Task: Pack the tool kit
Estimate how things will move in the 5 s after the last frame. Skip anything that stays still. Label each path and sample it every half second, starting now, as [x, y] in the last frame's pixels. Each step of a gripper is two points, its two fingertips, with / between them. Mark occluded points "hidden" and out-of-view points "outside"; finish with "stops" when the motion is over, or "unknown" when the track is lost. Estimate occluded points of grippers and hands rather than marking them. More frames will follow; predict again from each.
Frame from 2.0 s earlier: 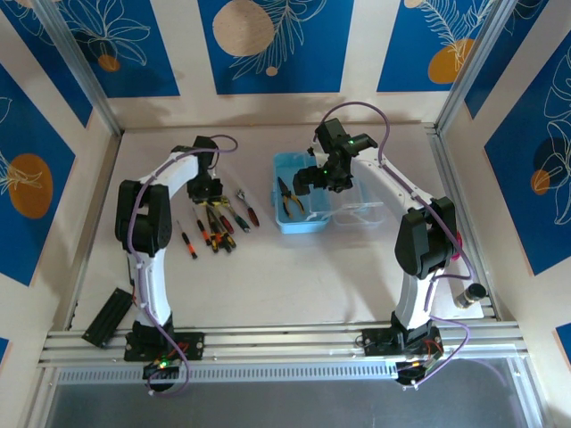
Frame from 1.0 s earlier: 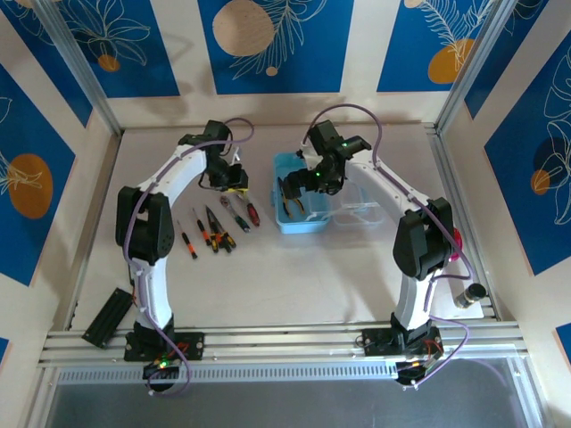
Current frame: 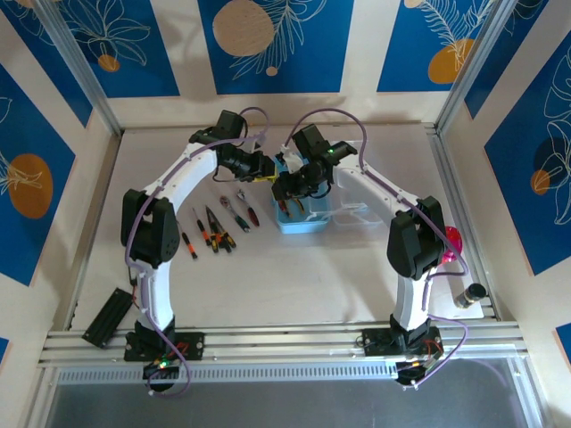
red-handled ratchet wrench: [278, 187] [278, 193] [309, 185] [329, 180] [327, 181] [326, 183] stops
orange and black screwdriver: [202, 228] [202, 228] [202, 228] [202, 228] [202, 228] [202, 228] [202, 228] [202, 228] [200, 228] [201, 226] [254, 183]
robot's left gripper: [270, 178]/[276, 176] [258, 175]/[277, 169] [205, 178]/[232, 171] [204, 195]/[231, 188] [204, 194]/[231, 187] [204, 196]/[231, 188] [197, 214]/[225, 208] [197, 225]/[210, 222] [197, 226]/[202, 225] [200, 223]/[201, 223] [252, 179]/[252, 179]
robot's right gripper: [275, 198]/[281, 197] [282, 196]/[283, 196] [316, 189]/[317, 189] [333, 185]/[334, 185] [330, 186]/[332, 186] [321, 185]/[337, 182] [298, 179]/[330, 171] [285, 185]/[315, 177] [286, 186]/[316, 178] [288, 189]/[317, 182] [276, 189]/[299, 187]

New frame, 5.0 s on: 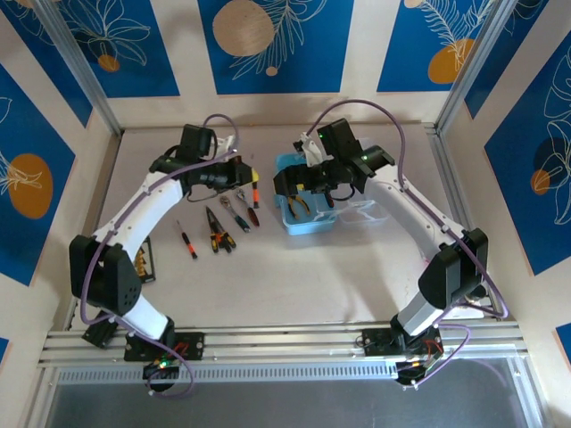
orange and black screwdriver: [254, 183] [272, 180] [277, 178] [333, 166] [355, 172] [352, 174] [352, 177] hidden hidden hidden hidden
file with black and yellow handle: [211, 231] [211, 231] [211, 231] [211, 231] [211, 231] [211, 231] [211, 231] [211, 231] [210, 231] [209, 228] [231, 212]
robot's left gripper: [253, 179]/[253, 179] [274, 177]/[274, 177] [279, 175]/[279, 175] [221, 179]/[248, 172] [196, 203]/[227, 200] [196, 204]/[227, 201] [193, 219]/[223, 215] [202, 239]/[220, 235] [205, 243]/[215, 242] [205, 244]/[210, 243] [205, 243]/[207, 242]
robot's right gripper: [276, 189]/[298, 187] [271, 195]/[284, 194] [275, 192]/[277, 191] [329, 178]/[330, 178] [358, 182]/[359, 182] [355, 180]/[362, 178] [334, 178]/[365, 168] [325, 200]/[356, 191] [325, 200]/[356, 191] [329, 200]/[360, 192] [331, 199]/[363, 192]

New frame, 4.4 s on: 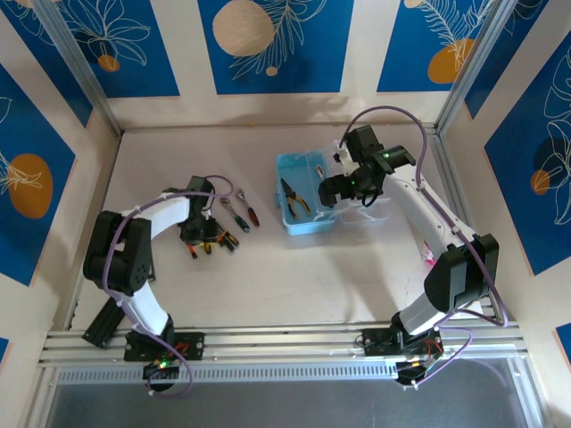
file with black and yellow handle: [205, 232] [227, 215] [248, 198] [269, 184] [291, 183] [318, 179] [352, 172] [379, 167] [373, 170] stops
robot's left gripper: [204, 244]/[210, 243] [206, 243]/[208, 243] [211, 214]/[213, 213] [274, 199]/[275, 199] [300, 197]/[301, 197] [303, 198]/[304, 198] [231, 192]/[258, 190] [198, 210]/[228, 208] [198, 211]/[228, 209] [197, 213]/[228, 211] [198, 223]/[228, 221]
robot's right gripper: [328, 199]/[360, 191] [331, 200]/[362, 193] [330, 196]/[361, 192] [311, 176]/[334, 177] [299, 171]/[313, 173] [299, 174]/[299, 174] [363, 151]/[364, 151] [376, 161]/[377, 161] [370, 165]/[372, 164] [364, 164]/[383, 159] [338, 165]/[370, 155]

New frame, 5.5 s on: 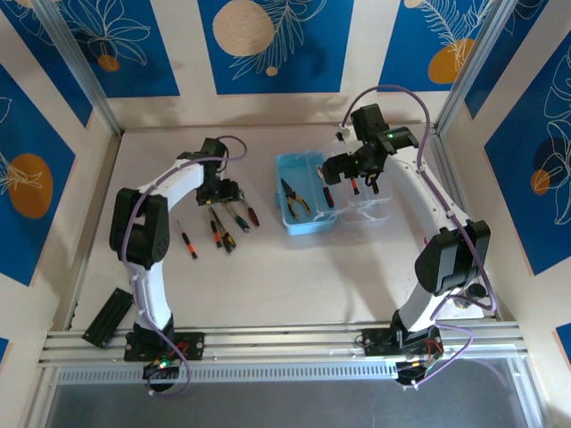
green-handled ratchet wrench: [235, 214] [235, 214] [229, 215] [228, 215] [242, 206] [263, 190] [281, 179] [305, 176] [324, 180] [327, 185] [326, 185]
orange and black screwdriver: [214, 230] [214, 230] [206, 231] [199, 231] stops
robot's left gripper: [213, 203]/[233, 201] [217, 204]/[231, 203] [225, 202]/[228, 201] [228, 203]/[231, 203] [245, 181]/[248, 180] [271, 172]/[273, 171] [276, 164]/[278, 163] [251, 172]/[273, 161] [212, 185]/[240, 178] stops
robot's right gripper: [333, 176]/[363, 167] [336, 174]/[366, 167] [335, 175]/[365, 168] [329, 166]/[359, 160] [295, 190]/[322, 186] [264, 191]/[285, 189] [270, 187]/[276, 186] [290, 183]/[292, 182] [322, 187]/[324, 186] [324, 195]/[325, 194] [328, 191]/[330, 190]

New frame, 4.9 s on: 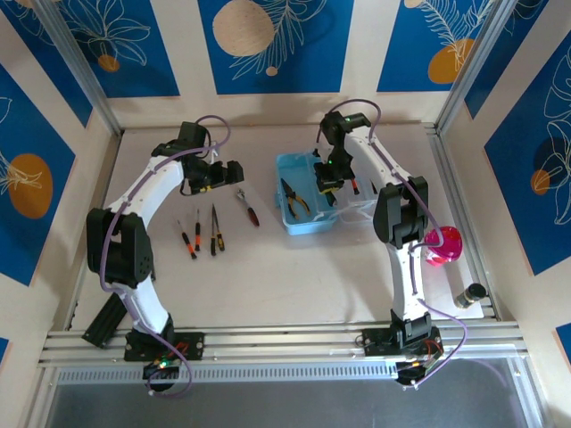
red-handled ratchet wrench: [325, 187] [326, 186] [329, 185] [335, 185] [337, 185] [338, 185] [340, 184] [344, 183] stops
green-handled ratchet wrench: [327, 185] [325, 183] [324, 182] [328, 184] [328, 183] [328, 182] [328, 182] [332, 181] [336, 180] stops
robot's left gripper: [212, 188]/[239, 181] [212, 187]/[239, 180] [212, 186]/[239, 179] [213, 186]/[240, 178] [213, 187]/[240, 179] [213, 187]/[240, 179] [213, 187]/[240, 179] [213, 187]/[240, 179] [211, 190]/[237, 181] [193, 221]/[220, 214] [190, 230]/[202, 227]
robot's right gripper: [326, 192]/[328, 192] [330, 186]/[332, 186] [319, 188]/[321, 188] [329, 188]/[331, 187] [330, 186]/[332, 186] [329, 185]/[331, 185] [331, 184]/[333, 184] [329, 184]/[342, 181] [312, 174]/[342, 168] [296, 180]/[326, 173] [293, 182]/[323, 175]

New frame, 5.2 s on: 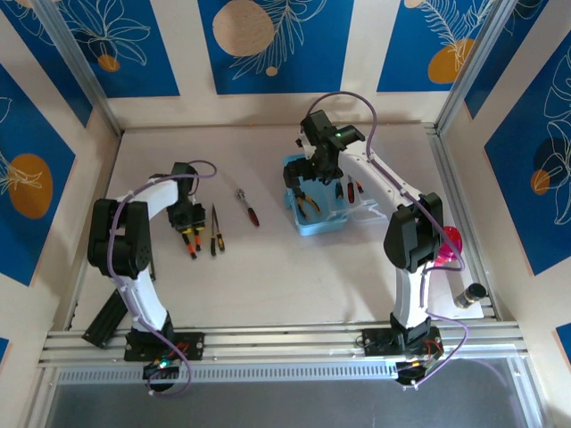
orange and black screwdriver: [196, 231] [197, 230] [236, 173] [260, 164] [264, 161] [294, 157] [365, 163] [364, 170] [364, 177] stops
robot's left gripper: [191, 231]/[199, 229] [197, 229]/[198, 228] [236, 170]/[236, 170] [261, 160]/[261, 160] [266, 160]/[267, 160] [227, 175]/[248, 163] [189, 193]/[219, 187] [188, 199]/[217, 193] [188, 202]/[217, 196] [199, 221]/[218, 218] [209, 241]/[219, 240]
robot's right gripper: [294, 183]/[323, 175] [292, 183]/[320, 177] [274, 180]/[297, 175] [260, 178]/[274, 174] [263, 181]/[265, 180] [297, 176]/[298, 176] [369, 177]/[370, 177] [368, 183]/[371, 182] [361, 181]/[376, 175] [332, 183]/[361, 171] [329, 185]/[358, 173]

